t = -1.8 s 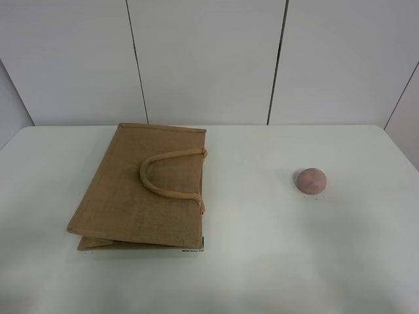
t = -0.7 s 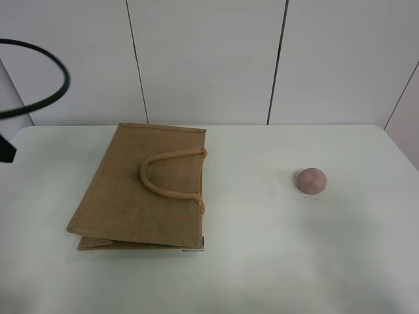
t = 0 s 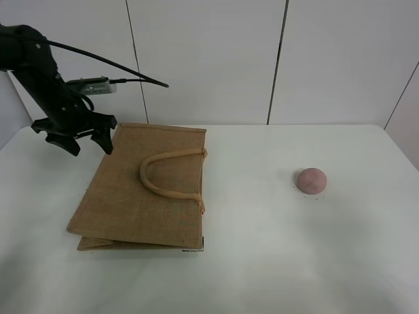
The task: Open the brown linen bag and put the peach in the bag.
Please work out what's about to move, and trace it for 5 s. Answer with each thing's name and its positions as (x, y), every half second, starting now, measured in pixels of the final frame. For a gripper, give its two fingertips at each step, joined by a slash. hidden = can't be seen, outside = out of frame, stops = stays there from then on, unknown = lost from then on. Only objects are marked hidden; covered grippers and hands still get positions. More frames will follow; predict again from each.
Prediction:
brown linen bag: (145, 189) (145, 189) (146, 190) (146, 191) (145, 190) (144, 185) (141, 174) (142, 174) stops
left gripper: (76, 156)/(109, 154) (123, 164)/(154, 164) (131, 171)/(153, 171) (139, 177)/(151, 177) (141, 177)/(146, 178) (126, 98)/(133, 100) (105, 56)/(114, 58) (104, 57)/(113, 59) (107, 57)/(116, 59) stops
right gripper: outside outside outside outside outside outside outside outside (345, 175)/(398, 170) (301, 165)/(341, 160) (297, 182)/(335, 178)

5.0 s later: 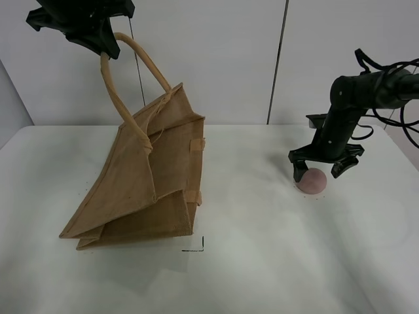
pink peach: (312, 181) (312, 181) (304, 130) (238, 139) (173, 149) (156, 165) (150, 171) stops
left gripper: (107, 57)/(117, 59) (107, 57)/(117, 59) (107, 57)/(117, 59) (106, 49)/(116, 51) (105, 42)/(115, 43) stops
right gripper: (297, 182)/(335, 178) (304, 185)/(325, 180) (301, 132)/(315, 126) (233, 139)/(244, 133) (166, 147)/(173, 140) (147, 165)/(155, 157) (151, 160)/(165, 149) (199, 146)/(229, 136) (273, 132)/(310, 128) outside outside

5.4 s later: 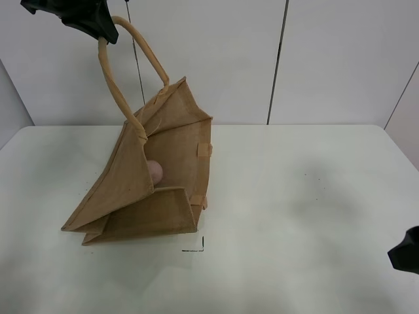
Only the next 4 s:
brown linen bag: (148, 171) (149, 172) (153, 181) (153, 189) stops
left gripper: (105, 42)/(115, 44) (108, 48)/(117, 50) (122, 84)/(130, 85) (149, 143)/(159, 144) (120, 148)/(142, 149) (78, 139)/(108, 140) (43, 130)/(78, 129) outside outside

